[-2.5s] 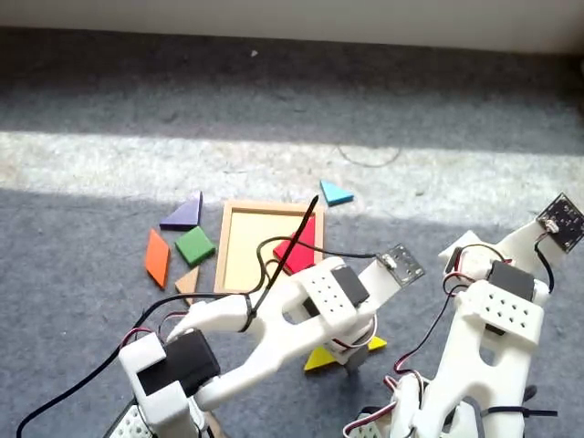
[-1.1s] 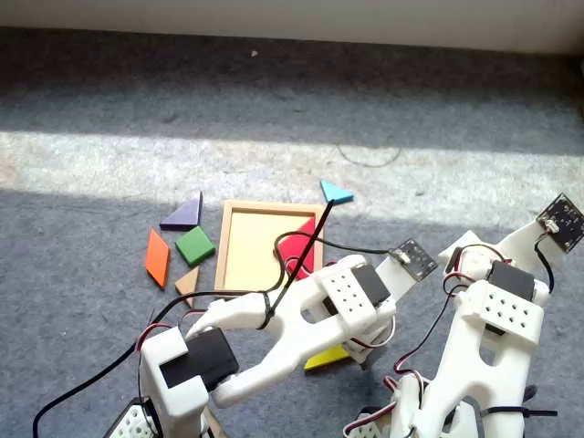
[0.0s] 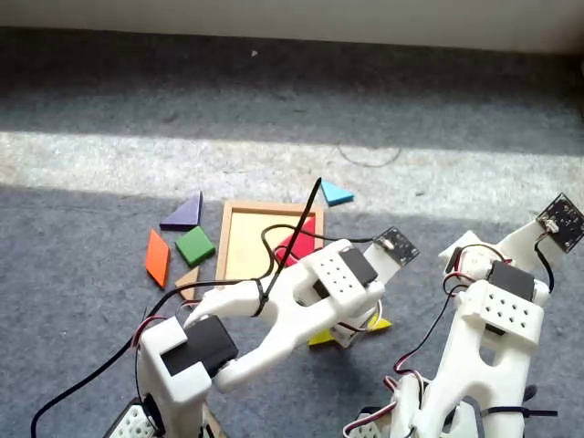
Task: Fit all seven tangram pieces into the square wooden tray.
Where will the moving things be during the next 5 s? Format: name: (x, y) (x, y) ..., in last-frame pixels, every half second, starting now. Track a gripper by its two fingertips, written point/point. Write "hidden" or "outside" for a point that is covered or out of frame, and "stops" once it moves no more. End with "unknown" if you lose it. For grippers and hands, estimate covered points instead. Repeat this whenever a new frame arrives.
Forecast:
large yellow triangle: (347, 323) (368, 302) (369, 300) (369, 300) (369, 300) (369, 300) (367, 301) (365, 302) (362, 296) (356, 277) (351, 261)
large red triangle: (299, 251) (299, 251) (297, 249) (297, 249) (297, 249) (297, 249) (296, 249) (296, 249) (295, 247) (294, 243) (294, 240)
left gripper: (347, 347)/(336, 321) (343, 347)/(333, 319) (332, 319)/(322, 300) (272, 288)/(260, 274) (157, 301)/(175, 271) (143, 311)/(162, 275) (137, 315)/(157, 276) stops
right gripper: (441, 257)/(454, 255) (441, 257)/(454, 255) (441, 257)/(454, 255) (435, 269)/(449, 266) (373, 301)/(394, 292) (345, 312)/(373, 289) (336, 317)/(365, 287) (339, 318)/(364, 287) (340, 311)/(363, 281) (336, 293)/(362, 268) (337, 277)/(364, 256)

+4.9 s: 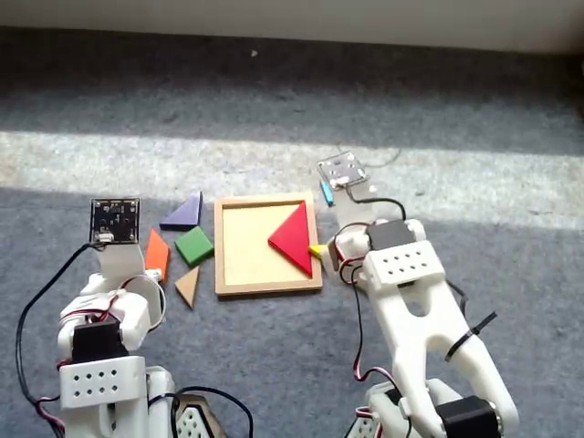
large yellow triangle: (351, 261) (351, 261) (348, 260) (332, 262) (315, 274) (313, 280) (302, 280) (289, 271) stops
left gripper: (137, 315)/(157, 276) (137, 315)/(157, 276) (137, 315)/(157, 276) (137, 315)/(157, 276) (137, 315)/(157, 276) (137, 315)/(157, 276) (137, 315)/(157, 276) (137, 315)/(157, 276) (137, 315)/(157, 276) (137, 315)/(157, 276) (143, 321)/(143, 276)
right gripper: (333, 277)/(361, 256) (360, 273)/(379, 255) (368, 268)/(383, 253) (337, 266)/(353, 250) (304, 271)/(322, 255) (296, 280)/(316, 263) (285, 284)/(304, 265) (261, 263)/(289, 249) (291, 245)/(313, 238) (300, 247)/(320, 237) (277, 283)/(302, 261)

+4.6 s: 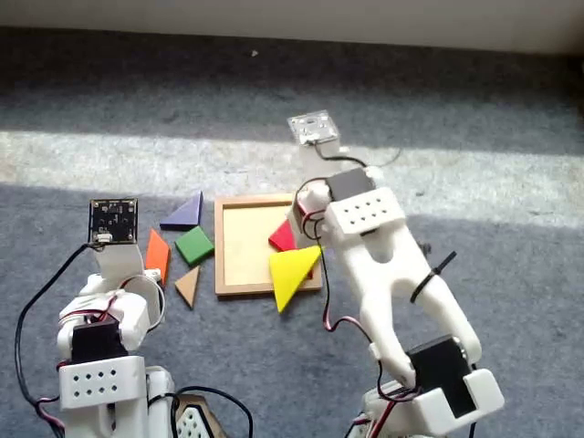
large yellow triangle: (291, 271) (291, 271) (284, 269) (277, 267) (271, 266) (271, 266) hidden hidden hidden (266, 267) (264, 267)
left gripper: (137, 315)/(157, 276) (144, 322)/(141, 276) stops
right gripper: (300, 248)/(320, 237) (273, 288)/(299, 265) (266, 275)/(295, 258) (258, 262)/(290, 251) (253, 253)/(287, 246) (245, 265)/(277, 253) (246, 285)/(272, 263) (241, 289)/(267, 265) (234, 289)/(262, 265) (229, 289)/(258, 265) (226, 290)/(256, 265)

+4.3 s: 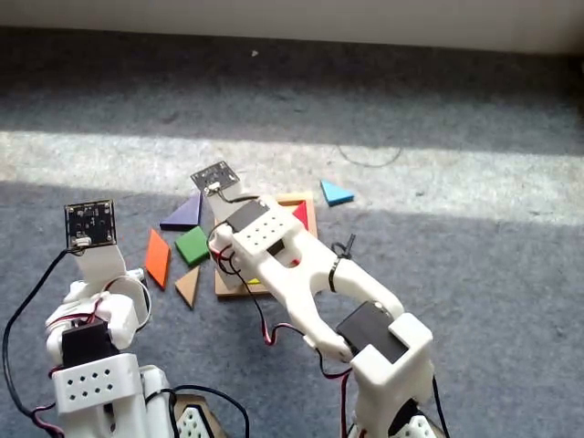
large yellow triangle: (266, 266) (265, 267) (263, 267) (261, 267) (269, 263) (277, 259) (286, 255) (316, 260) (341, 263) stops
right gripper: (230, 288)/(258, 265) (227, 289)/(256, 265) (224, 290)/(255, 265) (222, 291)/(253, 266) (235, 273)/(263, 253) (249, 255)/(273, 241) (263, 237)/(284, 229) (288, 235)/(313, 229) (310, 240)/(338, 232) (320, 270)/(344, 249) (330, 301)/(349, 266)

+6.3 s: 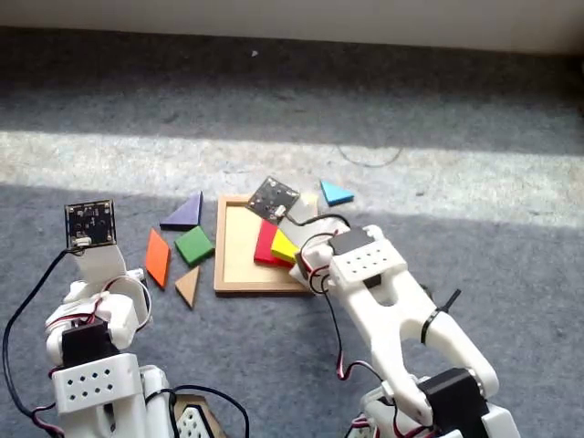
large yellow triangle: (299, 253) (283, 232) (266, 211) (257, 202) (258, 247) (263, 274) (280, 239) (294, 227) (307, 235) (320, 242) (323, 241)
large red triangle: (276, 248) (271, 251) (266, 255) (263, 256) (262, 256) (261, 246) (266, 225) (267, 223) stops
right gripper: (294, 276)/(311, 248) (283, 259)/(298, 232) (272, 242)/(284, 216) (264, 236)/(277, 210) (258, 275)/(274, 249) (264, 297)/(278, 272) (286, 273)/(298, 242) (302, 267)/(312, 231) (317, 271)/(324, 235) (332, 275)/(336, 238) (336, 269)/(341, 234)

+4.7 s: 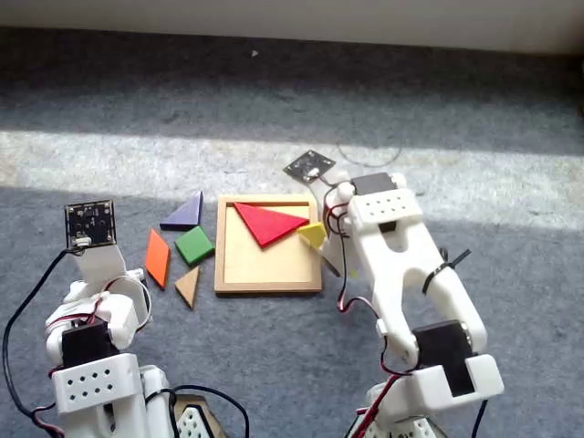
large yellow triangle: (325, 245) (322, 238) (320, 232) (325, 234) (329, 248) (340, 243) (352, 237) (364, 239) (369, 242) (325, 230) (289, 220)
right gripper: (338, 276)/(341, 239) (335, 263)/(340, 231) (326, 256)/(335, 226) (298, 265)/(316, 233) (298, 257)/(319, 235) (310, 250)/(334, 231) (326, 235)/(351, 224) (339, 230)/(364, 222) (345, 229)/(372, 223) (300, 222)/(329, 216) (264, 216)/(294, 210)

